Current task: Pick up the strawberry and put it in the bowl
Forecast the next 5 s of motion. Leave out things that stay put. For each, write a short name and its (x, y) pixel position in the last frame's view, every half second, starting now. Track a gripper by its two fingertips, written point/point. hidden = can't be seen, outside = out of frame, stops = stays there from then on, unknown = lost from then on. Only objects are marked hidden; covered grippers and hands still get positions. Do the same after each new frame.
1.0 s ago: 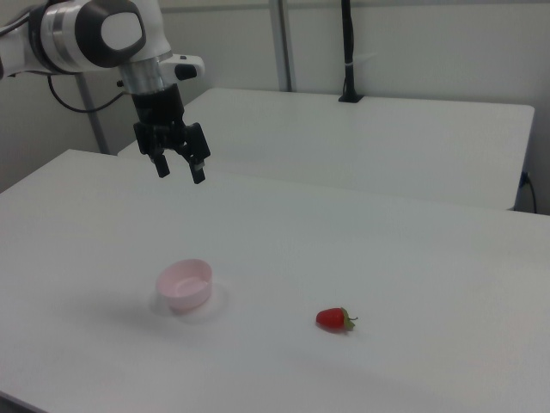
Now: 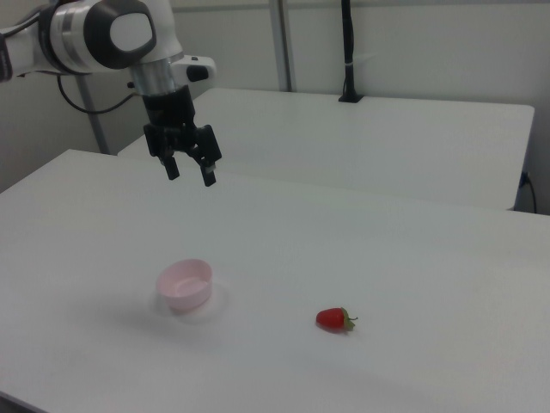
red strawberry: (335, 319) (335, 319) (335, 319) (335, 319) (335, 319) (335, 320) (328, 317) (283, 294) (239, 272) (198, 255) (190, 278)
gripper: (210, 184)/(177, 179) (253, 191)/(217, 186) (304, 236)/(269, 225) (323, 272)/(297, 252) (333, 300)/(310, 277) (343, 325)/(327, 301) (344, 330)/(332, 312) (344, 320)/(335, 307) (285, 269)/(271, 262) (209, 262)/(194, 258) (201, 262)/(172, 255)

